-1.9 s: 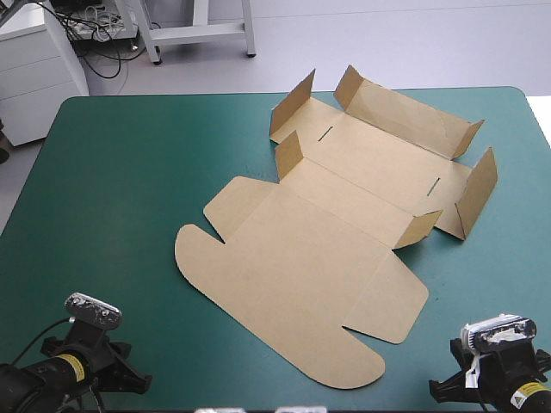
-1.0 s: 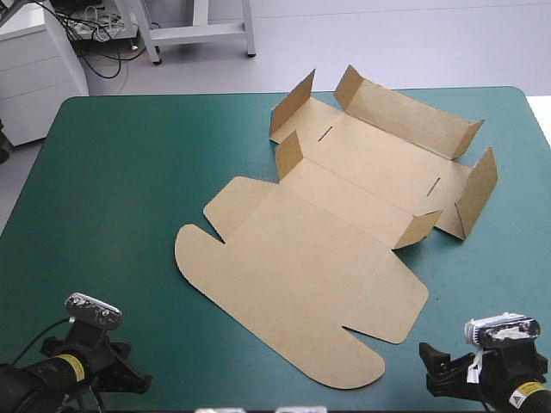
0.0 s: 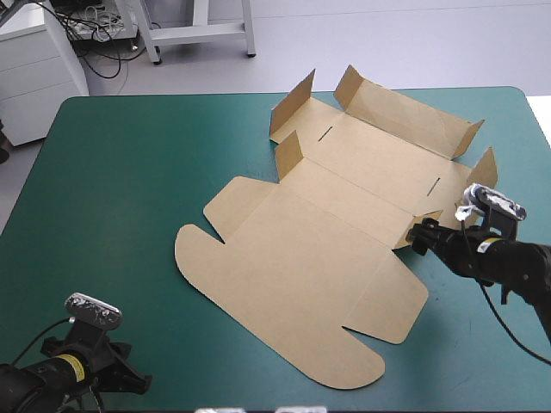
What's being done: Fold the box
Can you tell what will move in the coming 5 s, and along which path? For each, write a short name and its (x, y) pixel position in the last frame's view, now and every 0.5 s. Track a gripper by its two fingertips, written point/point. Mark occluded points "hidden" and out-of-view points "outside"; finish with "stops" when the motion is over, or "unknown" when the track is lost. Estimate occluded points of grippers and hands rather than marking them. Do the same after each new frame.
brown cardboard box: (337, 229) (337, 229) (337, 229) (339, 230) (340, 231) (354, 228) (373, 212) (346, 227) (315, 222) (298, 242) (295, 258)
left gripper: (123, 346)/(129, 348) (123, 346)/(129, 348) (123, 346)/(129, 348) (123, 346)/(129, 348) (123, 346)/(129, 348) (123, 346)/(129, 348) (122, 338)/(128, 340) (114, 315)/(120, 318) (114, 315)/(120, 318) (114, 314)/(120, 317) (106, 309)/(112, 311)
right gripper: (417, 229)/(456, 238) (410, 219)/(452, 245) (407, 218)/(437, 241) (415, 225)/(424, 232) (417, 227)/(422, 231) (432, 190)/(437, 192) (432, 141)/(437, 139) (373, 140)/(377, 137) (319, 131)/(321, 126) (299, 151)/(299, 146) (291, 164)/(291, 159)

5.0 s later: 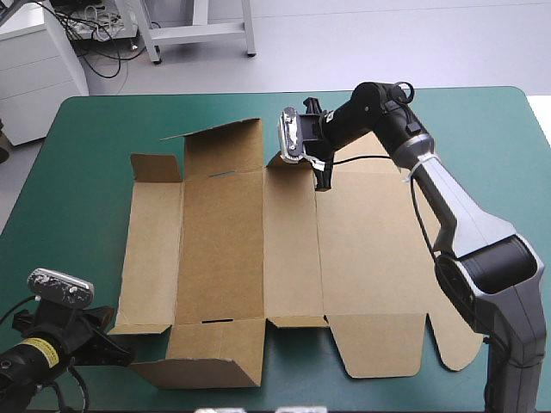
brown cardboard box: (294, 258) (303, 273) stops
left gripper: (106, 309)/(112, 311) (104, 307)/(110, 310) (102, 306)/(108, 309) (101, 305)/(107, 308) (92, 286)/(99, 289) (100, 247)/(106, 250) (139, 229)/(147, 234) (116, 224)/(131, 228) (112, 224)/(123, 225) (109, 224)/(116, 223) (125, 253)/(133, 248)
right gripper: (291, 164)/(291, 159) (299, 163)/(313, 133) (359, 147)/(386, 127) (416, 166)/(436, 157) (448, 234)/(455, 232) (462, 285)/(468, 283) (462, 291)/(468, 289) stops

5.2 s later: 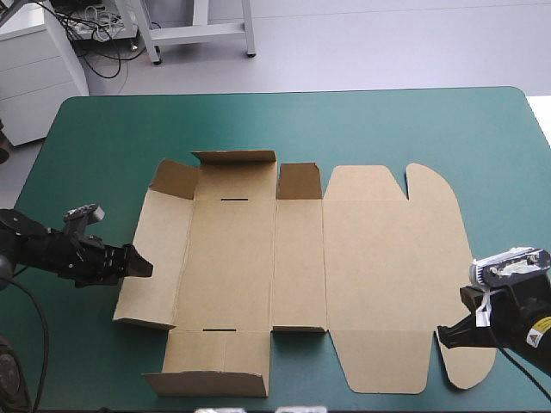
brown cardboard box: (303, 274) (304, 273) (305, 273) (302, 266) (291, 237) (311, 230) (314, 244) (317, 258) (306, 260) (297, 263) (298, 273)
left gripper: (140, 279)/(152, 271) (151, 284)/(160, 278) (162, 289)/(167, 284) (162, 279)/(168, 275) (152, 224)/(157, 220) (176, 177)/(180, 176) (216, 171)/(219, 167) (256, 164)/(257, 158) (252, 165)/(254, 159) (250, 169)/(252, 163) (252, 188)/(253, 182)
right gripper: (461, 291)/(467, 289) (459, 291)/(466, 289) (458, 292)/(464, 290) (456, 292)/(462, 290) (457, 291)/(463, 289) (460, 290)/(466, 288) (464, 293)/(470, 291) (467, 296)/(474, 293) (468, 296)/(474, 293) (469, 293)/(475, 291) (470, 283)/(476, 280)

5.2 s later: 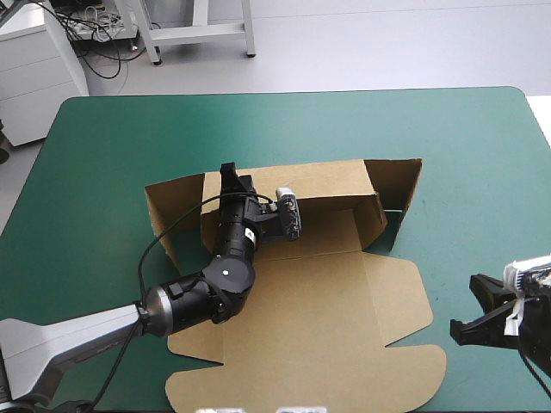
brown cardboard box: (298, 277) (302, 281) (302, 282) (303, 286) (301, 286) (300, 286) (298, 287) (295, 287) (293, 288) stops
right gripper: (471, 279)/(477, 276) (444, 198)/(496, 194) (416, 148)/(477, 142) (405, 141)/(465, 140) (401, 156)/(459, 153) (400, 169)/(457, 165) (403, 190)/(460, 184) (404, 221)/(459, 215) (386, 232)/(432, 219) (371, 236)/(407, 219) (350, 229)/(386, 212)

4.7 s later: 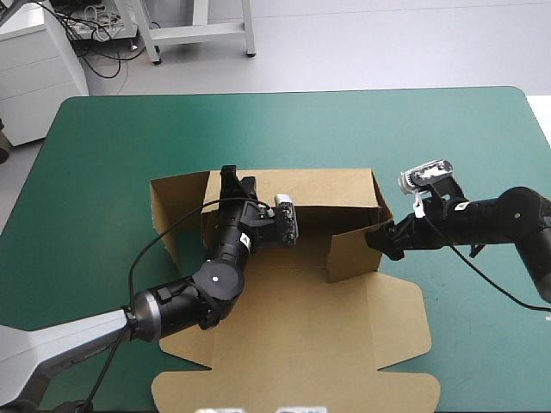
brown cardboard box: (291, 289) (290, 289) (289, 287) (294, 285) (310, 282) (326, 279) (332, 279) (330, 283) (328, 283) (327, 274) (323, 272)
left gripper: (253, 197)/(255, 191) (253, 196)/(255, 190) (252, 194)/(254, 188) (236, 192)/(243, 191) (197, 188)/(220, 200) (159, 185)/(197, 209) (120, 184)/(138, 195) (110, 193)/(116, 196) (106, 192)/(113, 195) (106, 188)/(113, 191) (106, 188)/(113, 190)
right gripper: (367, 238)/(401, 220) (351, 224)/(384, 210) (357, 214)/(376, 205) (366, 208)/(373, 205) (377, 204)/(384, 201) (389, 200)/(396, 198) (393, 198)/(400, 196) (392, 198)/(399, 196) (386, 189)/(393, 188) (372, 162)/(383, 160) (361, 170)/(394, 165)

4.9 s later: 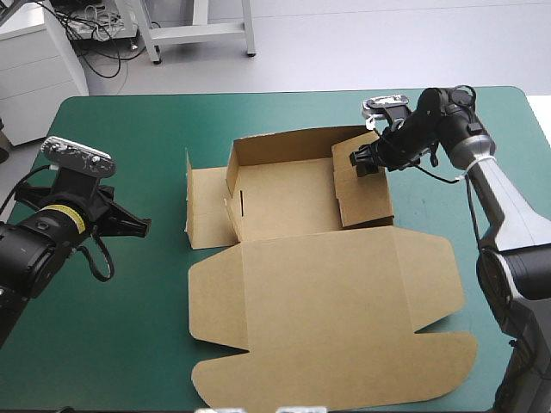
brown cardboard box: (323, 274) (321, 267) (324, 269) (328, 271) (341, 266) (362, 227) (377, 218) (369, 218) (363, 222) (358, 226) (353, 229)
left gripper: (106, 188)/(113, 190) (106, 188)/(113, 190) (106, 187)/(113, 190) (106, 187)/(113, 189) (106, 187)/(113, 189) (106, 187)/(113, 189) (115, 187)/(121, 190) (136, 189)/(139, 194) (171, 188)/(174, 194) (207, 187)/(208, 193) (222, 182)/(223, 188)
right gripper: (361, 173)/(393, 168) (362, 157)/(399, 151) (365, 168)/(392, 163) (369, 180)/(385, 176) (377, 176)/(386, 173) (419, 141)/(426, 139) (451, 128)/(458, 126) (446, 123)/(453, 121) (437, 126)/(444, 125) (427, 130)/(434, 128) (413, 132)/(420, 130)

